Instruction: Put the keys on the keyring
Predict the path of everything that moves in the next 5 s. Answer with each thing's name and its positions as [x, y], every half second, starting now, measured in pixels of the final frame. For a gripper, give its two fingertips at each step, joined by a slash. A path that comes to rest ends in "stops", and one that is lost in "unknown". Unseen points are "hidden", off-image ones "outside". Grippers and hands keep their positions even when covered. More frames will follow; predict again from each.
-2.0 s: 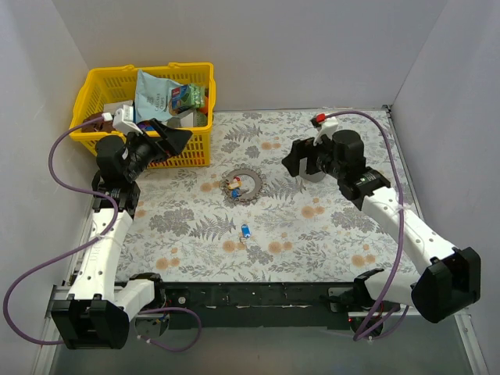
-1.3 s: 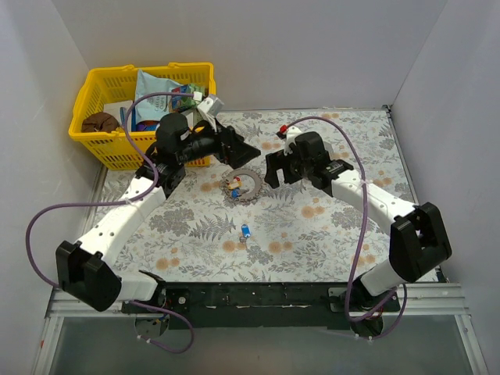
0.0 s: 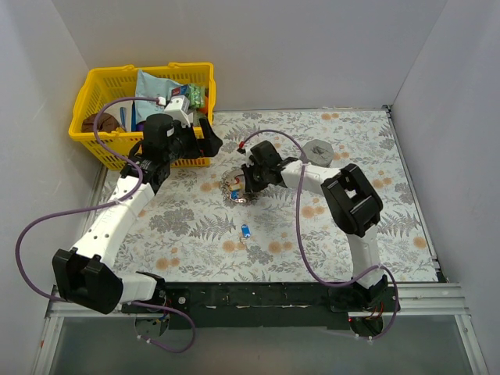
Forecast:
key with blue tag: [245, 233] [245, 233] [245, 233] [245, 233] [245, 233] [245, 233] [245, 233] [245, 233] [243, 237] [231, 239] [216, 233]
robot's left gripper: [198, 141]/[222, 141] [198, 149]/[222, 146] [194, 159]/[218, 155] [200, 190]/[220, 185] [206, 205]/[225, 199] [217, 218]/[239, 215] [232, 230]/[251, 233] [242, 226]/[255, 229] [250, 234]/[255, 234] [220, 231]/[224, 231] [200, 227]/[226, 222]
robot's right gripper: [246, 190]/[246, 190] [253, 196]/[254, 196] [244, 190]/[255, 185] [259, 220]/[274, 209] [270, 233]/[286, 222] [264, 228]/[280, 217] [265, 223]/[280, 212] [275, 212]/[293, 204] [276, 212]/[293, 205] [263, 200]/[279, 192] [254, 188]/[254, 188]

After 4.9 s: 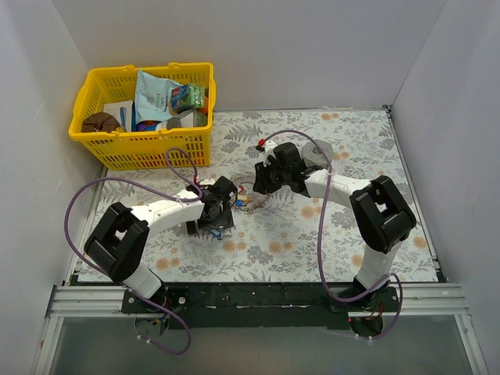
large metal keyring with tagged keys: [246, 192] [247, 194] [256, 201] [265, 208] stops
robot's left gripper: [199, 231]/[224, 227] [208, 212]/[234, 206] [211, 210]/[237, 204] [216, 208]/[241, 203] [231, 203]/[255, 201] [242, 204]/[261, 204] [243, 215]/[256, 215] [234, 210]/[257, 209] stops
robot's right gripper: [253, 188]/[258, 186] [254, 195]/[254, 195] [268, 211]/[268, 211] [272, 196]/[275, 195] [287, 219]/[297, 218] [280, 221]/[289, 222] [274, 206]/[282, 207] [280, 202]/[288, 201] [280, 207]/[288, 206] stops

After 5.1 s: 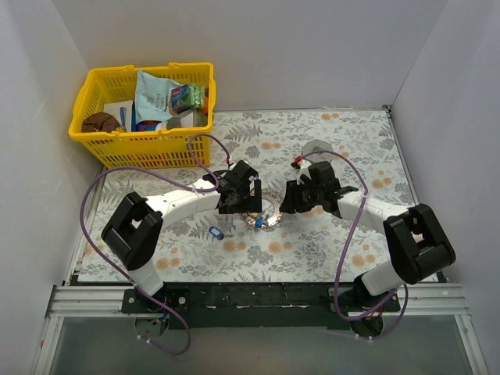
robot's right gripper: [280, 209]/[287, 207] [271, 213]/[278, 210] [268, 226]/[276, 222] [270, 225]/[272, 224] [273, 223]/[275, 222] [274, 215]/[278, 213] [278, 221]/[288, 218] [275, 221]/[282, 220] [273, 218]/[280, 217] stops

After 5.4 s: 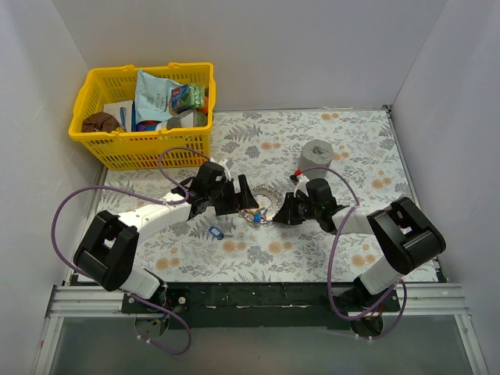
large metal keyring with tagged keys: [260, 206] [261, 201] [274, 213] [278, 220] [271, 217] [272, 221] [271, 227] [270, 233] [274, 237] [278, 238] [279, 239]
robot's left gripper: [240, 210]/[258, 205] [238, 199]/[257, 197] [251, 184]/[264, 189] [259, 191]/[263, 205] [261, 196]/[262, 210] [262, 196]/[264, 208] [268, 206]/[272, 214] [276, 219]/[277, 224] [278, 223]/[279, 228] [283, 227]/[283, 228] [283, 225]/[283, 225]
robot's right gripper: [274, 218]/[275, 218] [277, 211]/[277, 211] [275, 193]/[275, 193] [272, 204]/[272, 204] [271, 205]/[271, 205] [272, 211]/[272, 211] [285, 222]/[285, 222] [282, 223]/[282, 223] [282, 223]/[282, 223] [282, 224]/[282, 224] [282, 226]/[282, 216]

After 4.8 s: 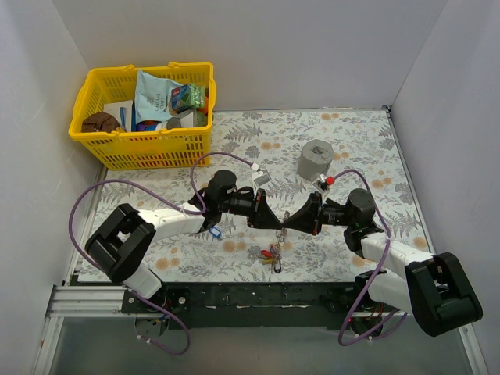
large metal keyring with tagged keys: [280, 239] [278, 238] [274, 237] [266, 239] [263, 242] [268, 237] [269, 232] stops
robot's left gripper: [283, 227]/[283, 227] [281, 226]/[281, 226] [274, 225]/[274, 225] [264, 236]/[264, 236] [265, 232]/[265, 232] [270, 226]/[270, 226] [271, 223]/[271, 223] [271, 223]/[271, 223] [270, 222]/[270, 223] [265, 212]/[268, 227] [264, 210]/[265, 220]
robot's right gripper: [283, 223]/[283, 223] [284, 219]/[285, 203] [285, 216]/[287, 200] [285, 216]/[288, 200] [286, 219]/[288, 201] [286, 224]/[283, 209] [279, 228]/[277, 218] [273, 225]/[272, 221] [271, 219]/[271, 219] stops

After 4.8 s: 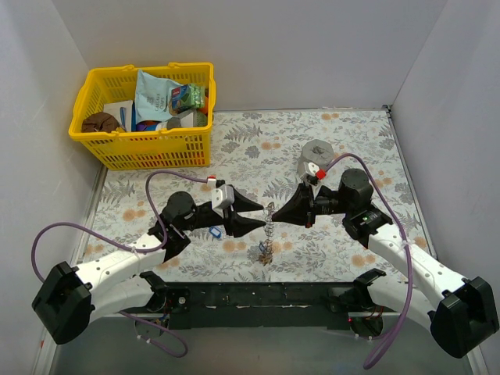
large metal keyring with tagged keys: [269, 231] [269, 231] [269, 230] [268, 229] [263, 224] [250, 208] [234, 199] [213, 186] [198, 183] [182, 180] [181, 184]
robot's left gripper: [264, 209]/[266, 221] [268, 216]/[268, 220] [270, 221]/[270, 221] [270, 220]/[270, 220] [268, 219]/[268, 219] [251, 199]/[251, 199] [232, 183]/[232, 183] [211, 173]/[211, 173] [186, 163]/[186, 163] [178, 163]/[178, 163] [179, 168]/[179, 168]
robot's right gripper: [272, 218]/[272, 218] [272, 219]/[272, 219] [272, 219]/[272, 219] [275, 224]/[276, 205] [279, 222]/[280, 196] [277, 222]/[279, 197] [276, 221]/[282, 200] [258, 233]/[267, 218] [238, 235]/[246, 223] [212, 236]/[220, 225] [216, 234]/[219, 229]

